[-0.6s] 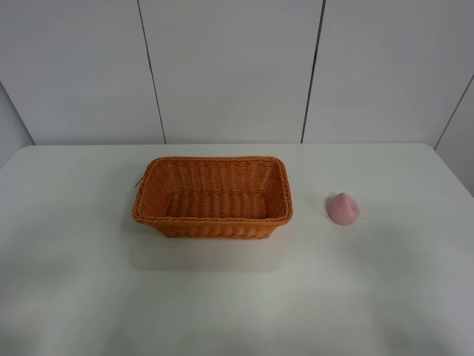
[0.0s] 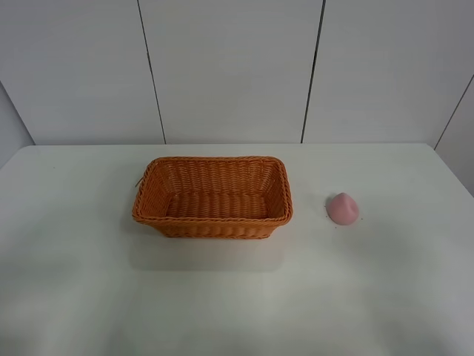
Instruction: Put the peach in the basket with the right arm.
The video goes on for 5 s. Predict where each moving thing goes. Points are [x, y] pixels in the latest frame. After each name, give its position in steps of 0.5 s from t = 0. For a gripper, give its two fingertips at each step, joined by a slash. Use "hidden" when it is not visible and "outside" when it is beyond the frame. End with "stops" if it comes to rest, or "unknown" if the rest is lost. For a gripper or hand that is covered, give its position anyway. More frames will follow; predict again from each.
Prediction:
pink peach: [343, 209] [343, 209] [343, 209] [343, 209] [343, 209] [345, 208] [353, 164] [323, 119] [261, 146] [218, 184] [215, 193]
black robot gripper: outside outside [360, 180]/[411, 180] [343, 194]/[390, 193] [325, 208]/[368, 206] [331, 212]/[352, 209] [347, 167]/[351, 164] [316, 122]/[320, 119] [255, 149]/[259, 146] [209, 179]/[220, 173] [195, 165]/[234, 150]

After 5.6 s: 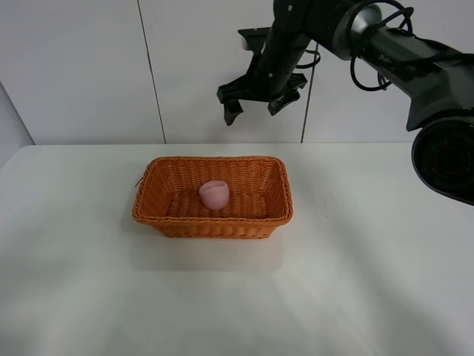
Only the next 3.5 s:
black robot gripper: [228, 125]/[272, 115] [301, 112]/[344, 110] [344, 112]/[390, 113] [376, 151]/[429, 152] [425, 240]/[473, 241] outside outside outside

